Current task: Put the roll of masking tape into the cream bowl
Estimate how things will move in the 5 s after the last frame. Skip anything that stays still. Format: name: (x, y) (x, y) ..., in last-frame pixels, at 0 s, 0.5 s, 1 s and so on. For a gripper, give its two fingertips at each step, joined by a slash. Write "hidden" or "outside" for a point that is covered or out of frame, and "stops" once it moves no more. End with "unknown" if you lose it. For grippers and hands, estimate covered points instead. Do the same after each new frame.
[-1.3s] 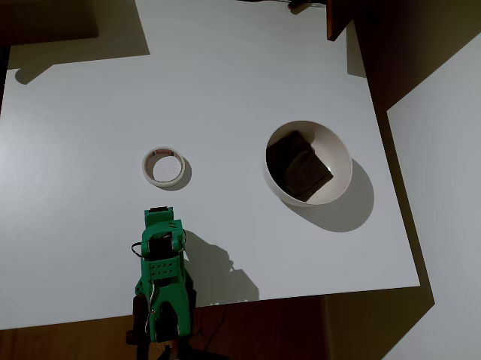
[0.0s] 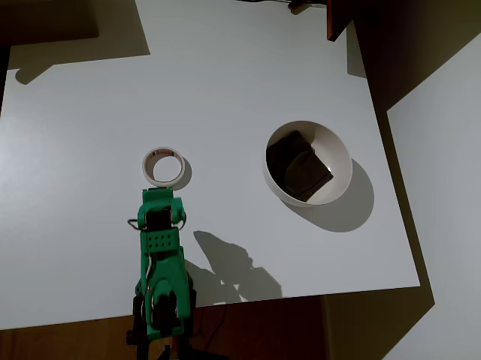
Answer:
roll of masking tape: (164, 167) (164, 167) (164, 167) (164, 167) (164, 167) (163, 166) (165, 162) (178, 158) (244, 151) (307, 143) (318, 155)
gripper: (160, 203)/(160, 202) (172, 188)/(172, 186) (169, 184)/(171, 171) (167, 187)/(168, 175) (163, 190)/(164, 180) (162, 187)/(163, 184) (159, 175)/(160, 172) (174, 182)/(175, 179) (231, 169)/(233, 166) (296, 157)/(298, 156) (304, 164)/(307, 163)

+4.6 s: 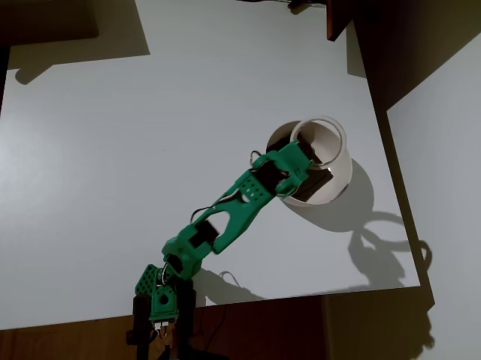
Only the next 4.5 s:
roll of masking tape: (319, 142) (318, 158) (308, 166) (305, 170) stops
gripper: (301, 155)/(304, 154) (305, 168)/(307, 167) (299, 174)/(305, 170) (297, 166)/(297, 166) (255, 145)/(255, 145) (161, 133)/(161, 133) (151, 173)/(151, 173) (160, 194)/(160, 194) (160, 213)/(160, 213) (160, 213)/(160, 211)

